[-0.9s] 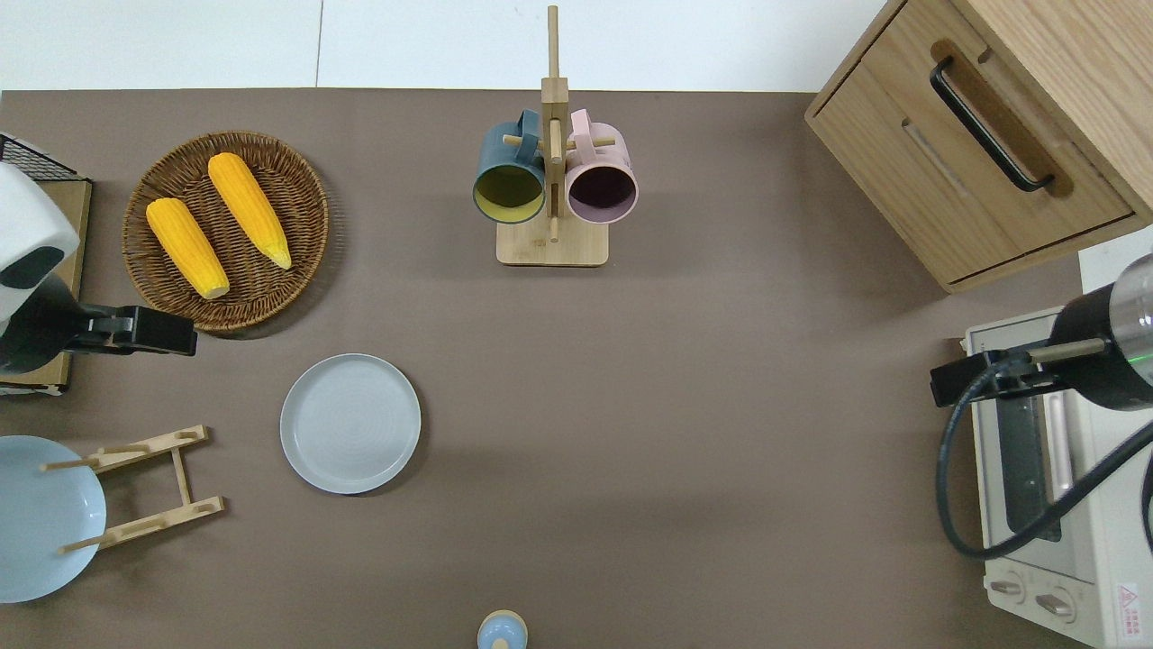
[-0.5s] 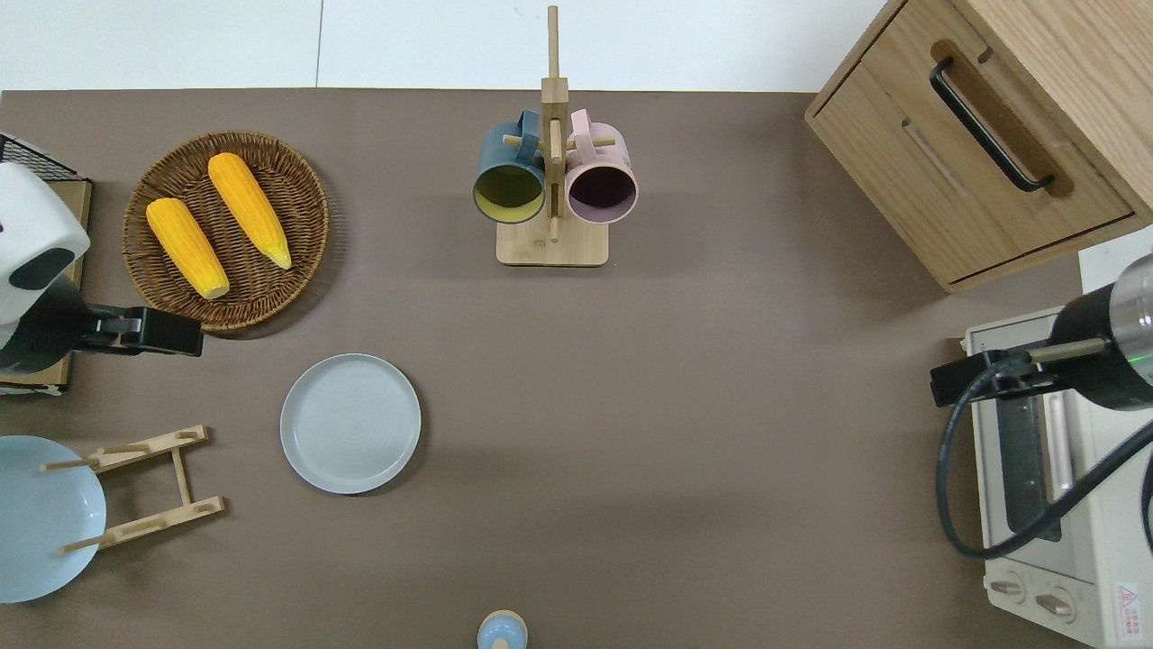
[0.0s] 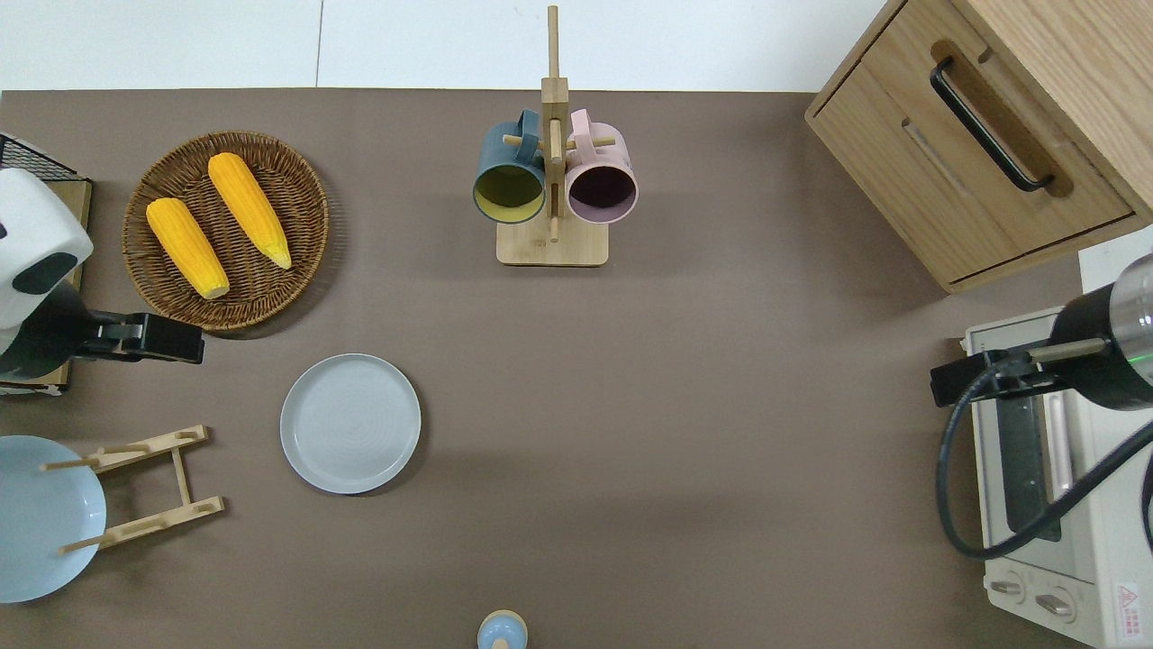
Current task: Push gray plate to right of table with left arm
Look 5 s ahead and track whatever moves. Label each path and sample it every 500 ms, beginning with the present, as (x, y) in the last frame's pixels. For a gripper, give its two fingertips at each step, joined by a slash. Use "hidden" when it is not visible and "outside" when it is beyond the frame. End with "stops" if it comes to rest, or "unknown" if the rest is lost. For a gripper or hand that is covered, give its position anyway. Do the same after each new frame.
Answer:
gray plate: (351, 424) (351, 424) (351, 424) (351, 424) (351, 424) (351, 424) (351, 424) (352, 426) (359, 433) (389, 435) (477, 440)
robot's left gripper: (199, 354)/(101, 351) (204, 378)/(107, 376) (237, 403)/(148, 401) (275, 411)/(198, 410) (300, 428)/(230, 428) (315, 438)/(250, 438) (319, 437)/(259, 437) (301, 437)/(282, 437) (293, 435)/(292, 435) (322, 434)/(322, 434) (401, 443)/(400, 443)

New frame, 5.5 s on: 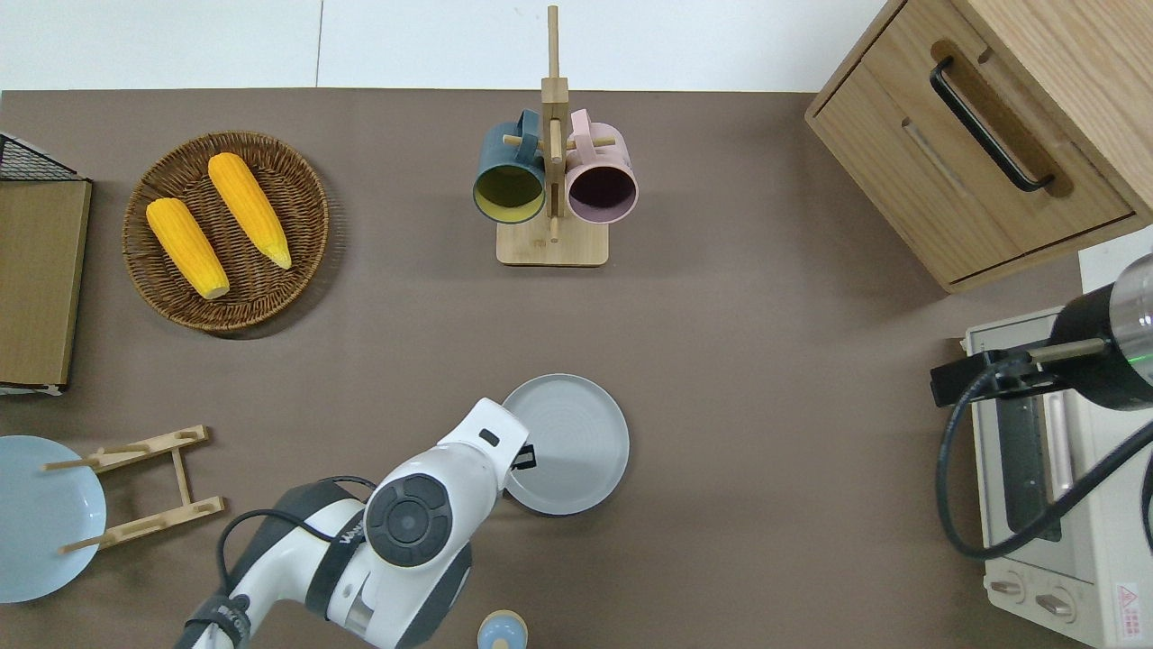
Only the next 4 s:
gray plate: (560, 443) (611, 443) (662, 443) (705, 443) stops
robot's left gripper: (489, 452)/(488, 452) (573, 457)/(573, 457) (628, 457)/(628, 457) (640, 454)/(625, 458) (658, 450)/(600, 464) (643, 440)/(582, 453) (606, 433)/(538, 444) (563, 424)/(492, 435) (493, 408)/(416, 416)

